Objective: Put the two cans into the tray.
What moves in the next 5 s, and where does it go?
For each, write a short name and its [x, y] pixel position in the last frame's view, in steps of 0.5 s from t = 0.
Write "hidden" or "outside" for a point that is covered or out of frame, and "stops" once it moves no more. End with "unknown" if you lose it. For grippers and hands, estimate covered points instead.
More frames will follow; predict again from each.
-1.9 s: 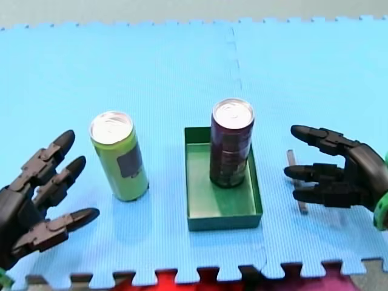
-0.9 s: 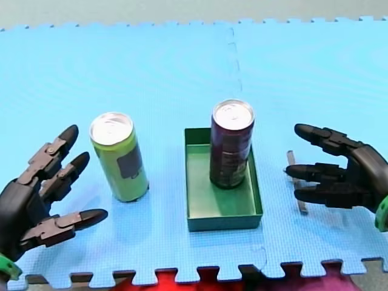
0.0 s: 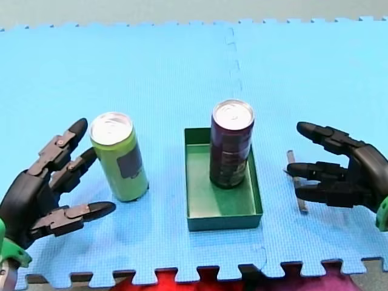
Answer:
robot's left hand: [100, 173] [104, 166] [108, 162] [112, 155] [119, 152] [123, 152] [123, 150] [124, 148] [128, 144] [133, 143] [143, 148]
robot's right hand: [291, 178] [291, 178] [292, 178] [292, 177] [293, 176] [295, 175] [296, 175] [296, 174] [296, 173] [298, 172] [304, 168]

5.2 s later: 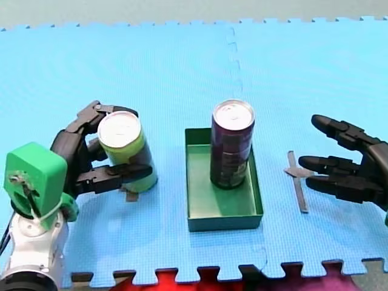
green can with gray tape: [127, 151] [123, 142] [123, 141] [130, 144] [136, 150] [139, 144] [143, 134] [153, 127] [166, 129] [171, 131] [178, 133]
robot's left hand: [146, 144] [140, 133] [140, 132] [149, 136] [154, 144] [161, 140] [164, 133] [181, 127] [190, 129] [194, 132] [201, 135]
robot's right hand: [303, 169] [307, 165] [307, 165] [303, 167] [299, 169] [294, 172] [293, 174] [294, 176] [293, 176] [294, 174] [295, 173]

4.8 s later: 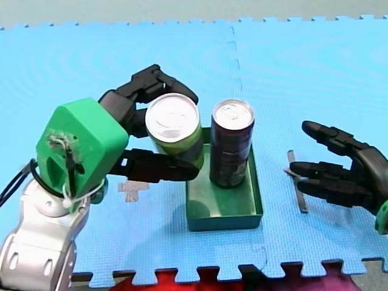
green can with gray tape: [175, 133] [184, 133] [188, 133] [191, 148] [193, 151] [192, 152] [193, 153] [199, 163] [202, 166] [203, 167] [201, 176]
robot's left hand: [199, 134] [208, 134] [211, 133] [214, 148] [215, 151] [213, 152] [214, 153] [221, 163] [223, 164] [223, 166] [221, 177]

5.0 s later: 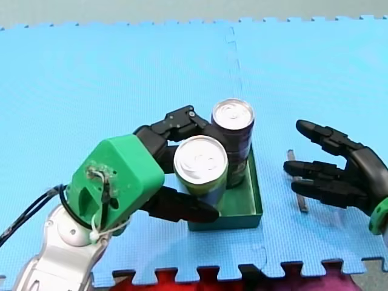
green can with gray tape: [201, 176] [197, 177] [196, 177] [200, 170] [203, 167] [202, 170] [201, 173] [200, 175] [200, 174] [200, 167] [200, 165]
robot's left hand: [222, 177] [218, 179] [217, 179] [221, 172] [224, 168] [222, 169] [220, 173] [218, 176] [217, 176] [218, 170] [216, 166]

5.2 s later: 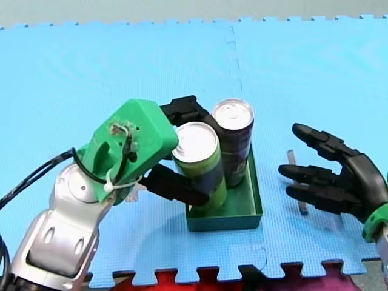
green can with gray tape: [199, 166] [198, 173] [198, 176] [199, 177] [199, 178] [199, 179] [198, 177] [196, 169] [195, 166] [194, 167] [202, 162]
robot's left hand: [215, 168] [213, 177] [212, 181] [212, 182] [207, 185] [205, 185] [206, 185] [203, 174] [185, 157] [184, 160] [193, 167]
robot's right hand: [283, 177] [284, 178] [284, 180] [283, 183] [281, 184] [280, 183] [280, 184] [279, 184] [273, 184] [271, 185] [270, 186]

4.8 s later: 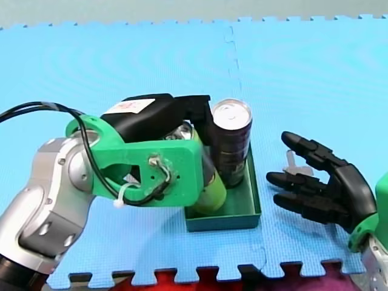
green can with gray tape: [194, 168] [217, 151] [222, 134] [217, 137] [192, 159] [150, 155] [142, 128] [150, 119] [167, 128] [178, 135] [188, 139]
robot's left hand: [186, 166] [220, 154] [219, 136] [214, 139] [192, 162] [147, 158] [141, 134] [152, 124] [167, 133] [177, 138] [186, 140]
robot's right hand: [270, 186] [269, 187] [273, 190] [274, 190] [274, 191] [271, 191] [268, 190] [263, 190] [259, 190] stops

